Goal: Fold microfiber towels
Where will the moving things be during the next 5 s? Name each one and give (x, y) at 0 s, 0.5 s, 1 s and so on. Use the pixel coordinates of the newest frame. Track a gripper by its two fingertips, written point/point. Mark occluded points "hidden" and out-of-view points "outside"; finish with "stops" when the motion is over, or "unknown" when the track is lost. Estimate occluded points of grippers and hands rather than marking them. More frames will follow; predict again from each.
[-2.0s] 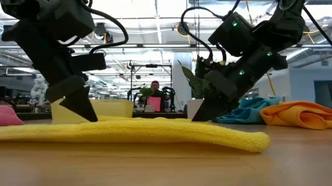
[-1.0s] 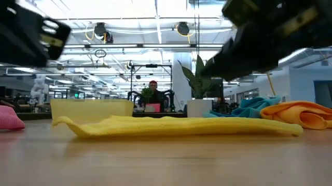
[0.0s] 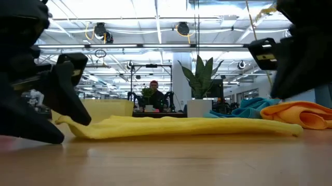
yellow microfiber towel: (174, 126) (175, 126) (169, 119) (163, 114) (163, 114) (162, 103) (160, 99) (161, 113) (164, 116) (166, 119) (167, 121)
robot's left gripper: (87, 130)/(60, 147) (80, 121)/(78, 122) (95, 80)/(95, 80) (90, 79)/(89, 80) (86, 83)/(86, 83) outside (80, 38)/(80, 38) (114, 72)/(114, 72) (116, 86)/(116, 87) (115, 101)/(115, 101) (115, 101)/(115, 101)
robot's right gripper: (284, 96)/(279, 95) (311, 93)/(292, 92) (302, 106)/(269, 97) (294, 137)/(267, 121) (273, 131)/(269, 127) outside (233, 34)/(233, 34) (230, 101)/(230, 101) (221, 103)/(221, 103) (218, 111)/(219, 110) (215, 109)/(215, 109)

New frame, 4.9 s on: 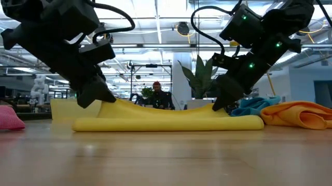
yellow microfiber towel: (167, 120) (167, 121) (167, 122) (165, 122) (157, 122) (145, 123) (132, 124) (130, 125) (144, 124) (148, 124) (133, 129)
robot's left gripper: (115, 101)/(115, 101) (113, 105)/(114, 106) (102, 100)/(106, 104) (114, 109)/(116, 112) (106, 110)/(108, 113) (105, 112)/(105, 115) (80, 119)/(76, 122) (105, 107)/(105, 109) (82, 117)/(80, 119) (120, 95)/(121, 96) (95, 127)/(88, 129)
robot's right gripper: (215, 109)/(216, 109) (209, 114)/(211, 113) (208, 98)/(212, 96) (207, 109)/(207, 109) (219, 115)/(219, 115) (219, 115)/(219, 115) (216, 116)/(216, 116) (211, 112)/(211, 112) (213, 121)/(213, 121) (209, 112)/(209, 112) (207, 119)/(207, 119)

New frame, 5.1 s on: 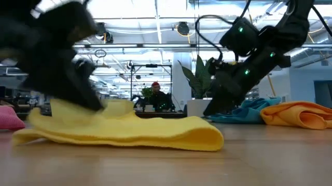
yellow microfiber towel: (130, 130) (130, 130) (150, 128) (158, 127) (178, 127) (183, 127) (172, 125) (170, 125) (173, 126) (179, 127) (178, 127)
robot's left gripper: (108, 108)/(101, 110) (137, 105)/(139, 108) (116, 120)/(119, 123) (140, 103)/(143, 104) (129, 119)/(133, 121) (148, 101)/(152, 101) (131, 121)/(135, 123) (143, 105)/(147, 106) (137, 115)/(140, 118) (150, 97)/(152, 98) (140, 119)/(143, 122)
robot's right gripper: (205, 115)/(205, 115) (193, 112)/(193, 112) (201, 126)/(201, 126) (190, 101)/(190, 101) (203, 124)/(203, 124) (193, 105)/(193, 105) (201, 117)/(201, 117) (208, 101)/(208, 101) (236, 133)/(236, 133) (235, 97)/(235, 97) (240, 127)/(240, 127)

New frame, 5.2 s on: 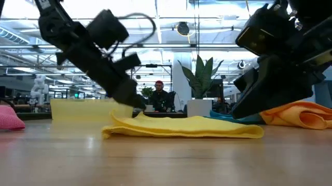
yellow microfiber towel: (177, 127) (177, 127) (178, 127) (179, 126) (180, 123) (183, 124) (186, 126) (181, 122) (169, 115) (161, 107) (161, 107)
robot's left gripper: (143, 106)/(146, 108) (137, 92)/(130, 98) (122, 103)/(95, 128) (135, 116)/(116, 137) (126, 98)/(125, 99) (123, 114)/(115, 120) (141, 121)/(116, 146) (133, 118)/(132, 120) (132, 91)/(132, 93) (137, 81)/(137, 81) (136, 78)/(136, 78)
robot's right gripper: (235, 113)/(235, 113) (226, 95)/(224, 97) (226, 80)/(221, 84) (258, 88)/(250, 92) (272, 102)/(249, 99) (287, 131)/(253, 116) (285, 134)/(251, 118) (272, 141)/(240, 119) (261, 141)/(238, 120) (248, 136)/(229, 116) (223, 131)/(210, 115)

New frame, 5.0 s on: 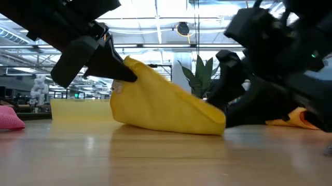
yellow microfiber towel: (161, 107) (160, 107) (159, 107) (159, 103) (159, 92) (148, 102) (143, 106) (145, 110) (149, 111) (148, 111) (153, 103)
gray towel: (329, 150) (327, 149) (324, 148) stops
robot's left gripper: (136, 78)/(136, 78) (135, 79)/(135, 80) (134, 82)/(134, 83) (132, 82)/(132, 83) (101, 46)/(100, 47) (100, 66)/(99, 66) (121, 70)/(121, 71) (134, 74)/(135, 75) (140, 76)/(140, 76) (137, 75)/(137, 75) (128, 73)/(128, 73)
robot's right gripper: (223, 131)/(210, 115) (235, 122)/(218, 101) (226, 133)/(211, 115) (199, 110)/(199, 108) (229, 46)/(228, 46) (233, 76)/(220, 79) (228, 101)/(212, 95) (196, 86)/(189, 89) (152, 78)/(156, 80) (153, 115)/(157, 112) (188, 125)/(188, 125)

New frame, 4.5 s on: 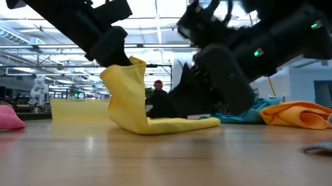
yellow microfiber towel: (148, 111) (153, 103) (156, 105) (156, 109) (156, 109) (157, 108) (159, 105) (151, 110) (148, 111) (145, 113) (142, 102)
robot's left gripper: (137, 75)/(137, 75) (128, 73)/(128, 73) (126, 71)/(126, 71) (131, 71)/(131, 71) (131, 72)/(132, 72) (134, 73)/(134, 73) (131, 74)/(132, 74) (103, 75)/(103, 76) (102, 91)/(101, 92) (101, 93)/(100, 94) (73, 94)/(70, 95)
robot's right gripper: (153, 115)/(157, 112) (188, 125)/(188, 125) (217, 106)/(215, 106) (224, 112)/(209, 103) (186, 119)/(176, 96) (167, 113)/(164, 95) (181, 90)/(181, 89) (203, 120)/(201, 117) (239, 142)/(214, 118) (210, 121)/(204, 113) (213, 62)/(213, 62)

